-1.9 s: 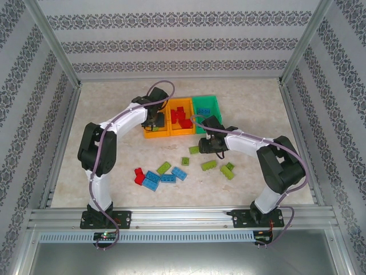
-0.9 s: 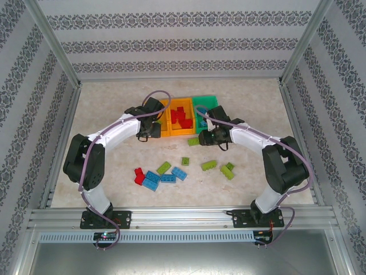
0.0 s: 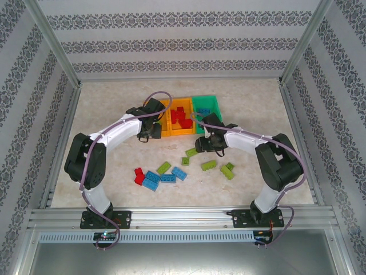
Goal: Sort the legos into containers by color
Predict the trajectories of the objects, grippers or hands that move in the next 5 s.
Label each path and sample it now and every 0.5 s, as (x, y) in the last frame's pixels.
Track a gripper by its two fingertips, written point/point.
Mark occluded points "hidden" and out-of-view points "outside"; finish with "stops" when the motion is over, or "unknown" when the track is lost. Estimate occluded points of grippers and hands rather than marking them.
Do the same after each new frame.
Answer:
long green lego brick: (193, 151) (193, 151) (193, 151) (193, 151) hidden hidden hidden hidden (157, 126) stops
robot's left gripper: (145, 134)/(156, 134) (146, 134)/(157, 135) (148, 134)/(159, 136) (168, 143)/(179, 147) (183, 145)/(194, 154) (188, 147)/(197, 156) (194, 149)/(197, 152) (178, 121)/(182, 124) (147, 113)/(151, 114) (150, 118)/(157, 118) (149, 121)/(159, 120)
robot's right gripper: (199, 148)/(209, 147) (199, 146)/(209, 146) (202, 146)/(207, 146) (207, 120)/(213, 120) (204, 117)/(215, 118) (218, 115)/(232, 118) (231, 130)/(246, 136) (229, 146)/(243, 151) (222, 167)/(237, 169) (219, 173)/(233, 175) (220, 175)/(231, 176)

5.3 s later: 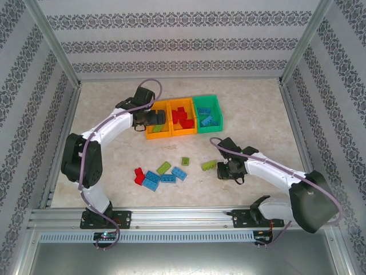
long green lego brick: hidden (188, 129) (168, 113) (159, 113) (154, 118) stops
small red lego brick: (138, 171) (138, 171) (138, 171) (138, 171) (138, 171) (139, 169) hidden hidden (186, 113) hidden (188, 109)
robot's left gripper: (142, 121)/(161, 119) (133, 130)/(153, 129) (125, 155)/(145, 149) (129, 171)/(146, 161) (133, 175)/(147, 166) (137, 175)/(143, 171) (142, 150)/(148, 147) (169, 114)/(175, 112) (178, 111)/(186, 109) (175, 116)/(188, 114) (165, 114)/(181, 113)
robot's right gripper: (222, 176)/(227, 175) (194, 143)/(198, 143) (162, 112)/(165, 113) (157, 114)/(164, 116) (158, 114)/(166, 116) (179, 108)/(187, 110) (203, 125)/(212, 128) (220, 147)/(230, 152) (224, 159)/(235, 164) (225, 165)/(236, 170) (225, 166)/(233, 170)

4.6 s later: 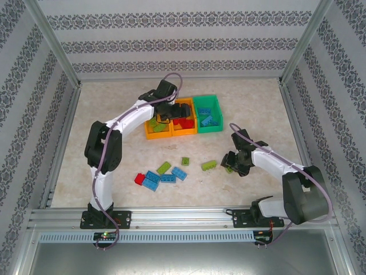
small green lego brick: (229, 168) (226, 167) hidden hidden hidden (159, 112) stops
blue lego brick: (179, 173) (179, 173) (179, 173) (179, 173) (179, 173) (179, 173) (179, 173) (182, 170) (186, 164) (198, 136) (206, 114)
robot's left gripper: (173, 116)/(187, 114) (162, 116)/(178, 114) (137, 127)/(155, 123) (129, 150)/(148, 147) (127, 164)/(146, 158) (126, 162)/(146, 155) (127, 161)/(146, 154) (127, 161)/(146, 154) (127, 161)/(146, 154) (135, 155)/(155, 152) (152, 152)/(170, 160)
robot's right gripper: (225, 166)/(235, 171) (223, 164)/(230, 167) (184, 123)/(190, 125) (159, 112)/(166, 114) (157, 116)/(167, 118) (177, 159)/(188, 152) (181, 178)/(190, 168) (180, 180)/(187, 172) (187, 170)/(192, 166) (206, 126)/(211, 126) (207, 116)/(213, 118)

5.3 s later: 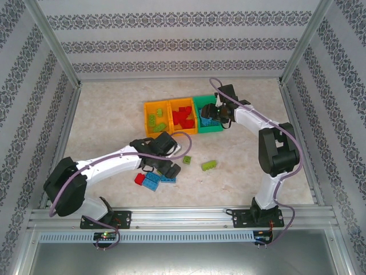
small green lego brick: (187, 160) hidden hidden hidden hidden hidden hidden (161, 126) stops
long green lego brick: (209, 166) (209, 166) (209, 166) (209, 166) (209, 166) hidden hidden hidden hidden hidden (158, 118)
robot's left gripper: (160, 158)/(175, 171) (179, 151)/(192, 164) (178, 158)/(191, 165) (182, 159)/(190, 164) (175, 148)/(180, 151) (152, 123)/(158, 123) (149, 121)/(162, 122) (144, 123)/(160, 123) (130, 131)/(151, 130) (123, 151)/(144, 150) (125, 167)/(145, 166)
robot's right gripper: (205, 114)/(215, 117) (210, 117)/(222, 121) (216, 121)/(228, 125) (220, 133)/(232, 138) (219, 140)/(232, 143) (201, 164)/(217, 162) (202, 170)/(219, 165) (202, 168)/(214, 164) (173, 139)/(183, 138) (156, 113)/(165, 116) (153, 109)/(164, 114)

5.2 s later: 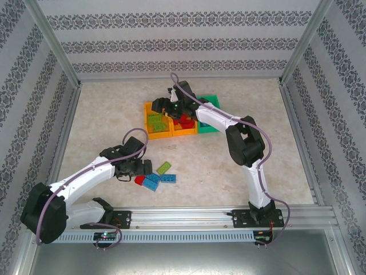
small red lego brick: (140, 179) (140, 179) hidden hidden hidden hidden (186, 117) stops
blue lego brick: (168, 179) (168, 179) (168, 179) (168, 179) (168, 179) (168, 179) (168, 179) (168, 179) (168, 178) (174, 166) (194, 134)
robot's left gripper: (128, 171)/(147, 170) (132, 178)/(147, 177) (131, 180)/(143, 179) (132, 179)/(141, 178) (137, 164)/(143, 164) (169, 118)/(175, 118) (179, 110)/(187, 110) (169, 110)/(187, 108) (154, 117)/(172, 114) (146, 119)/(165, 115) (135, 138)/(155, 136)
robot's right gripper: (153, 109)/(164, 114) (154, 108)/(165, 113) (159, 108)/(170, 114) (160, 110)/(172, 116) (177, 115)/(190, 118) (191, 148)/(205, 148) (183, 172)/(196, 163) (170, 184)/(178, 169) (169, 185)/(173, 175) (174, 173)/(176, 167) (201, 120)/(206, 119)

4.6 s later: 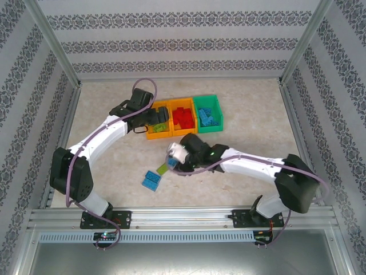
blue lego brick: (176, 163) (198, 127) (209, 113) (209, 113) (209, 112) (209, 112) (209, 112) hidden hidden hidden (208, 111)
blue lego brick: (150, 184) (150, 184) (150, 184) (150, 184) hidden hidden hidden hidden (212, 120) stops
robot's left gripper: (145, 120)/(164, 116) (134, 141)/(155, 139) (138, 167)/(158, 172) (143, 175)/(162, 182) (145, 180)/(159, 185) (145, 180)/(157, 184) (152, 161)/(164, 163) (189, 121)/(201, 124) (205, 105)/(216, 106) (190, 108)/(208, 111) (130, 119)/(149, 114)
robot's right gripper: (175, 169)/(178, 163) (202, 117)/(207, 116) (207, 110)/(213, 111) (206, 109)/(218, 111) (208, 108)/(220, 110) (214, 109)/(226, 111) (219, 110)/(231, 113) (225, 127)/(237, 131) (225, 137)/(236, 141) (196, 152)/(208, 147) (155, 174)/(161, 160)

